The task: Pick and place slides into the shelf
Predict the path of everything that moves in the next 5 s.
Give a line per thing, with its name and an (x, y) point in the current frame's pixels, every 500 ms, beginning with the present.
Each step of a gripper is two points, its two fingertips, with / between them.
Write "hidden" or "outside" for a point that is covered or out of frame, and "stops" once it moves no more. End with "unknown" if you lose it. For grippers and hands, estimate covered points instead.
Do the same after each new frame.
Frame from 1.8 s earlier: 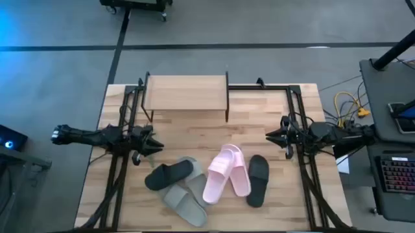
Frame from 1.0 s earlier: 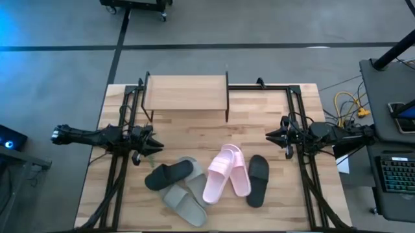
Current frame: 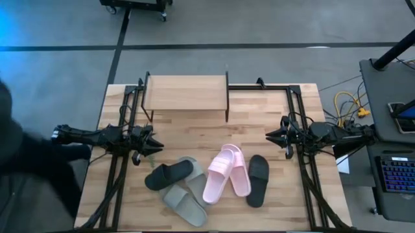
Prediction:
robot's left gripper: (164, 147)/(163, 150) (164, 147)/(163, 150) (164, 147)/(163, 150) (164, 147)/(163, 150) (164, 147)/(163, 150) (163, 141)/(162, 145) (128, 117)/(127, 120) (156, 127)/(154, 129) (126, 112)/(122, 113) (132, 106)/(129, 108) (147, 118)/(144, 119)
robot's right gripper: (265, 138)/(265, 135) (265, 138)/(265, 135) (265, 138)/(265, 135) (265, 138)/(265, 135) (265, 137)/(265, 135) (266, 135)/(266, 133) (276, 108)/(275, 108) (258, 120)/(258, 119) (247, 118)/(247, 117) (236, 118)/(237, 117) (229, 120)/(229, 120)

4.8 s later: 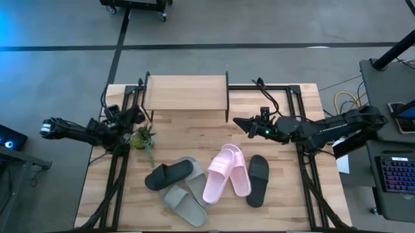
black slide sandal: (169, 175) (169, 175) (169, 175) (169, 175) (169, 175) (169, 175) (169, 174) (171, 171) (175, 166) stops
robot's left gripper: (142, 108)/(139, 109) (157, 123)/(156, 125) (169, 139)/(169, 142) (161, 161)/(160, 164) (164, 163)/(165, 165) (155, 188)/(157, 189) (150, 197)/(152, 198) (149, 186)/(151, 188) (155, 174)/(157, 176) (152, 189)/(153, 191) (139, 174)/(141, 176)
robot's right gripper: (232, 119)/(233, 119) (223, 122)/(224, 121) (227, 128)/(230, 127) (220, 147)/(223, 144) (213, 143)/(216, 140) (207, 146)/(211, 144) (194, 157)/(196, 155) (193, 158)/(196, 156) (193, 155)/(197, 154) (184, 160)/(185, 158) (181, 156)/(185, 156)

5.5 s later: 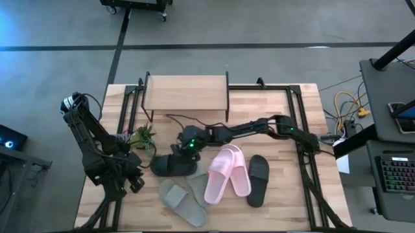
black slide sandal: (173, 166) (171, 166) (171, 166) (172, 166) (172, 165) (173, 164) (179, 164) (180, 165) (180, 165) (181, 163) (193, 144)
robot's left gripper: (141, 173)/(143, 175) (145, 170)/(147, 172) (145, 170)/(147, 172) (146, 168)/(148, 171) (149, 172)/(151, 174) (156, 169)/(158, 170) (163, 171)/(164, 172) (164, 174)/(165, 176) (165, 170)/(166, 172) stops
robot's right gripper: (168, 164)/(174, 164) (162, 162)/(169, 163) (167, 162)/(173, 162) (166, 159)/(172, 158) (167, 161)/(173, 161) (166, 161)/(173, 160) (167, 164)/(173, 163) (168, 165)/(174, 164) (169, 167)/(175, 166) (172, 165)/(176, 164) (184, 146)/(184, 146)

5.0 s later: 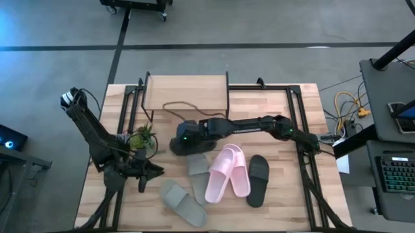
black slide sandal: (193, 144) (193, 141) (193, 138) (191, 137) (191, 137) (192, 137) (191, 135) (185, 130) stops
robot's left gripper: (164, 170)/(164, 172) (161, 165)/(162, 168) (160, 172)/(160, 175) (160, 172)/(160, 174) (161, 172)/(162, 174) (169, 156)/(170, 157) stops
robot's right gripper: (184, 146)/(184, 146) (197, 133)/(198, 133) (186, 132)/(190, 134) (199, 142)/(205, 137) (208, 144)/(210, 142) (211, 148)/(211, 146) (206, 159)/(206, 157) (195, 153)/(195, 151) (193, 142)/(193, 140) (203, 136)/(204, 134) (189, 140)/(190, 139)

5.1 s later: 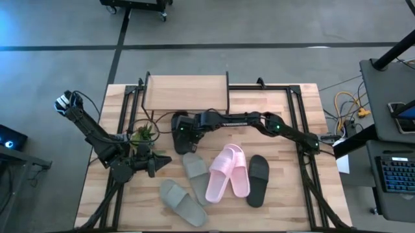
robot's right gripper: (191, 139)/(192, 137) (206, 143)/(206, 141) (215, 149)/(215, 147) (245, 161)/(246, 159) (264, 179)/(267, 172) (262, 175)/(266, 166) (259, 172)/(263, 163) (259, 165)/(261, 155) (257, 162)/(259, 155) (261, 157)/(261, 157) (267, 176)/(268, 173)

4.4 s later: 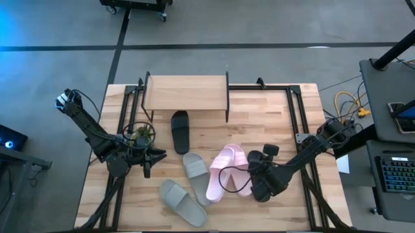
black slide sandal: (259, 176) (259, 176) (259, 176) (259, 175) (256, 171) (241, 157) (220, 142) (202, 137) (197, 132) stops
robot's right gripper: (259, 158)/(259, 158) (266, 172)/(266, 171) (266, 177)/(266, 167) (260, 170)/(261, 162) (265, 165)/(265, 164) (242, 145)/(242, 144) (220, 134)/(220, 134) (201, 127)/(201, 127) (196, 124)/(196, 120) (212, 135)/(213, 128) (213, 142)/(213, 142)

